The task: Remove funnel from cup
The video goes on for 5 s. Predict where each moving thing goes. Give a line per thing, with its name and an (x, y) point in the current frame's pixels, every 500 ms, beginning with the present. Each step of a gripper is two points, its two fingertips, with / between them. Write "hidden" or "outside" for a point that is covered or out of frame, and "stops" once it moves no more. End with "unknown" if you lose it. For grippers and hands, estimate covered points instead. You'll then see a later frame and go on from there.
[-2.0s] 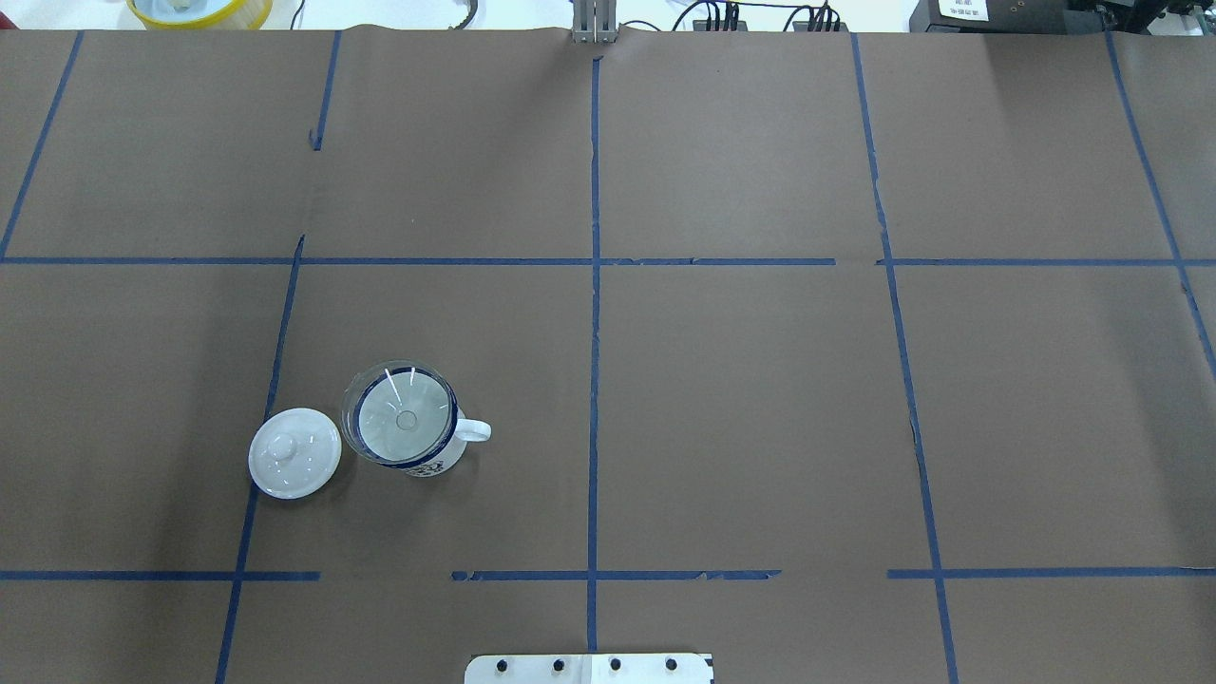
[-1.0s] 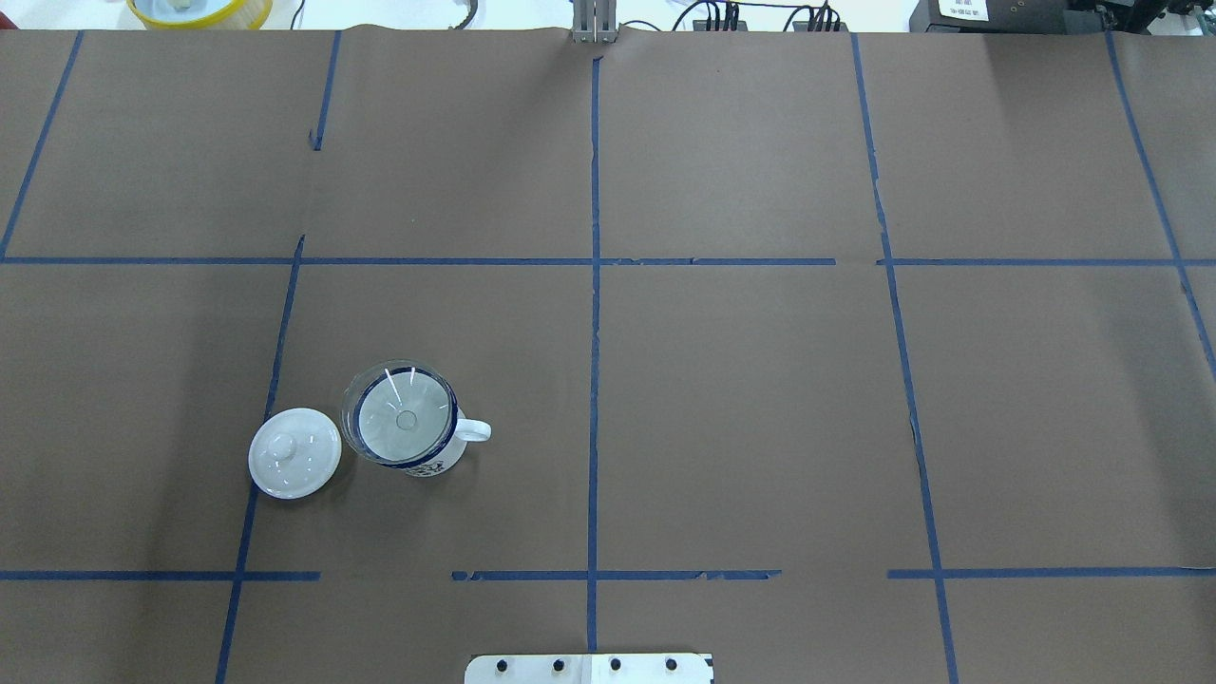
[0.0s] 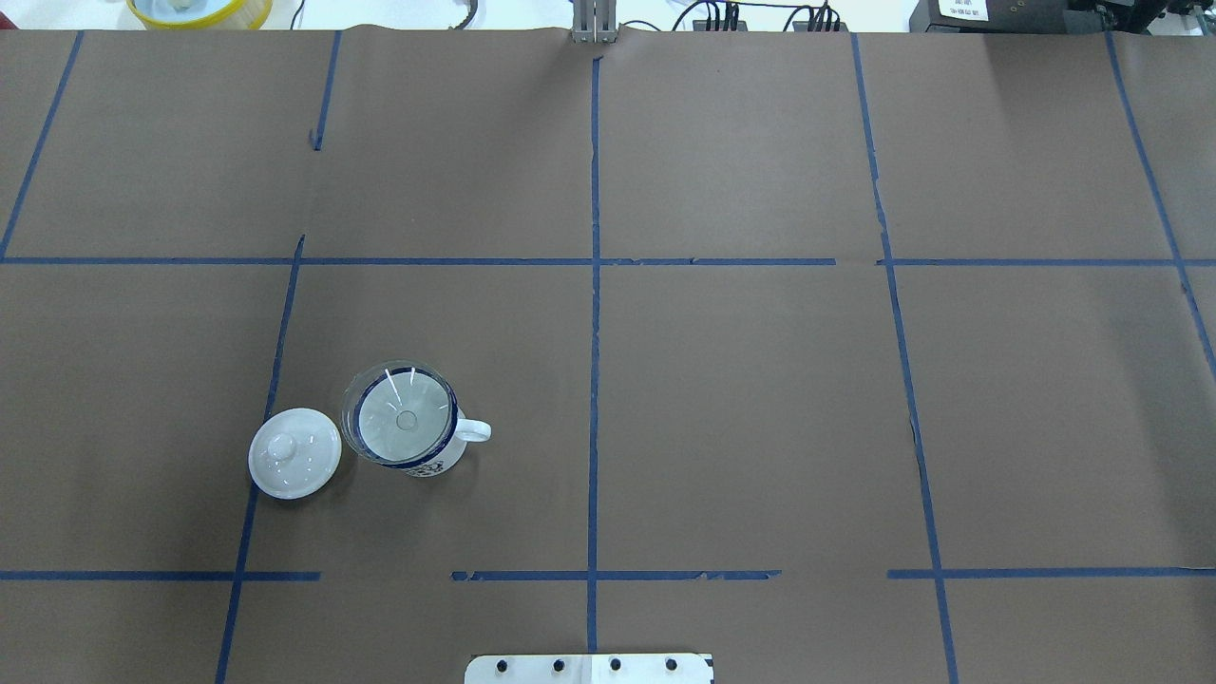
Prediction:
clear funnel: (401, 414) (401, 414) (401, 414) (401, 414) (401, 414) (401, 414) (401, 414) (401, 419) (395, 349) (388, 205) (407, 139)
robot's left gripper: outside outside/(40, 217) (217, 267)/(279, 204) (349, 322)/(406, 261) (385, 379)/(434, 327) (400, 386)/(438, 347) (412, 395)/(438, 367) (428, 385)/(430, 383) (429, 350)/(431, 347) (423, 164)/(425, 162) (435, 84)/(437, 82)

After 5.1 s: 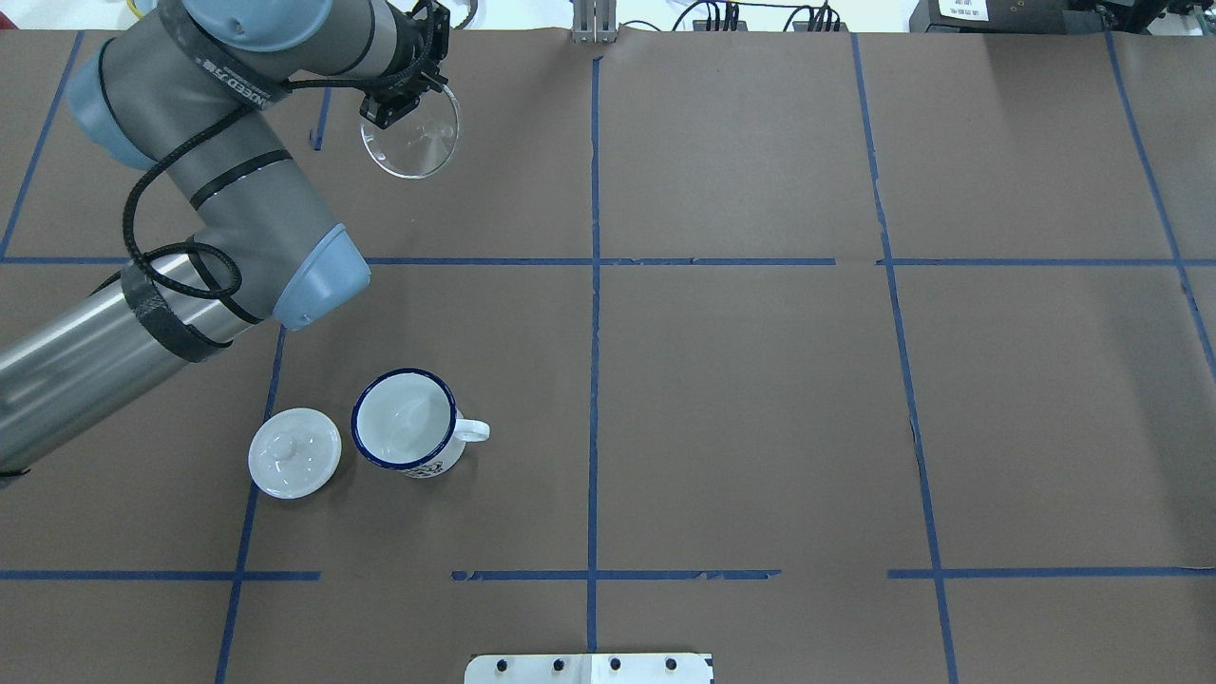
clear funnel: (410, 129) (421, 151) (428, 166) (430, 178) (428, 183) stops
robot's left gripper: (434, 88)/(436, 85) (431, 108)/(432, 106) (426, 115)/(426, 112) (430, 147)/(431, 141) (394, 219)/(423, 169) (287, 302)/(343, 252) (256, 389)/(319, 342) (254, 457)/(320, 409) (256, 464)/(317, 420) (262, 452)/(314, 415) (271, 450)/(307, 423)

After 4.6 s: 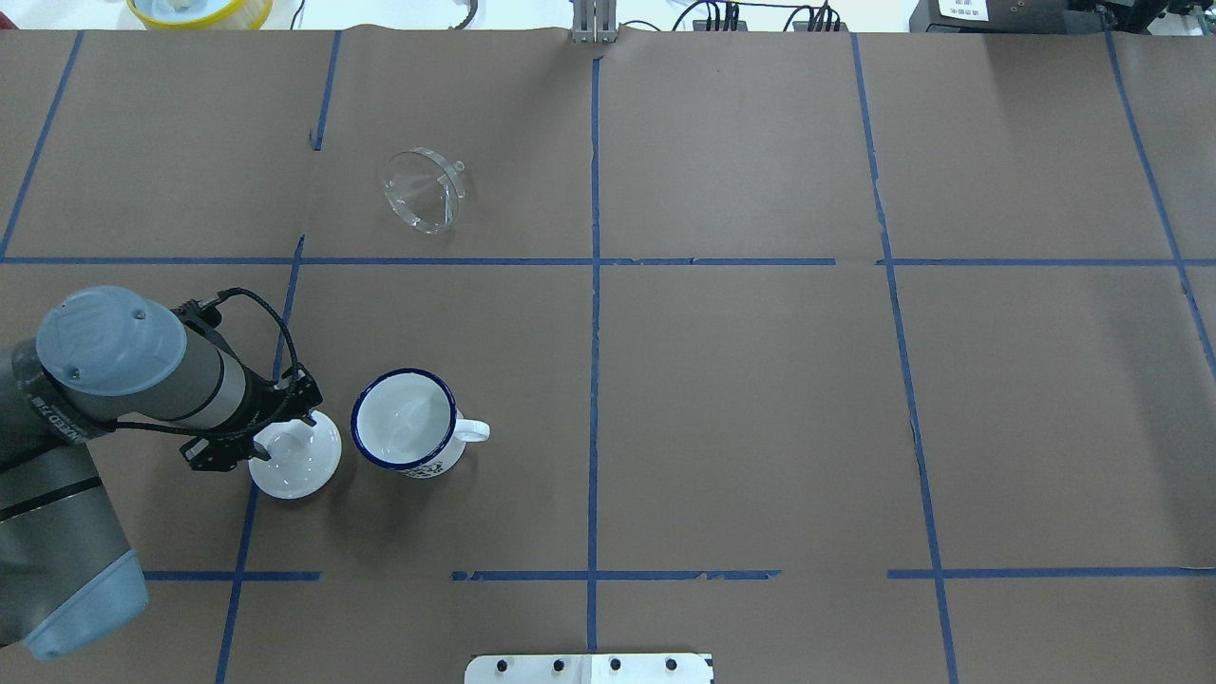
white round lid: (295, 452) (299, 451) (304, 454) (283, 421) (341, 398) (383, 407) (396, 412) stops
robot's left gripper: (266, 451)/(311, 418) (272, 452)/(308, 425) (281, 454)/(305, 436) (254, 422)/(280, 400) (329, 385)/(354, 362) (362, 407)/(386, 385) (375, 412)/(400, 390) (379, 411)/(403, 389) (384, 408)/(408, 387) (369, 416)/(416, 375) (307, 364)/(384, 318)

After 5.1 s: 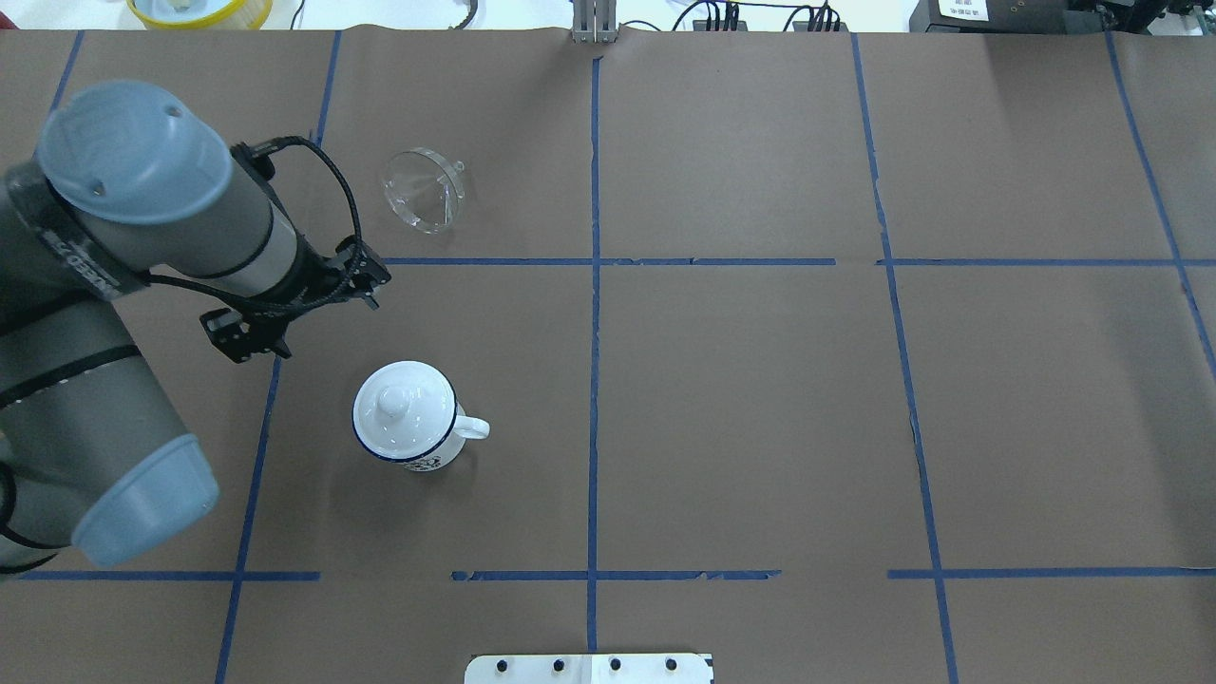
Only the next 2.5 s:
robot's left gripper: (286, 345)/(366, 302) (54, 209)/(152, 199) outside outside outside outside

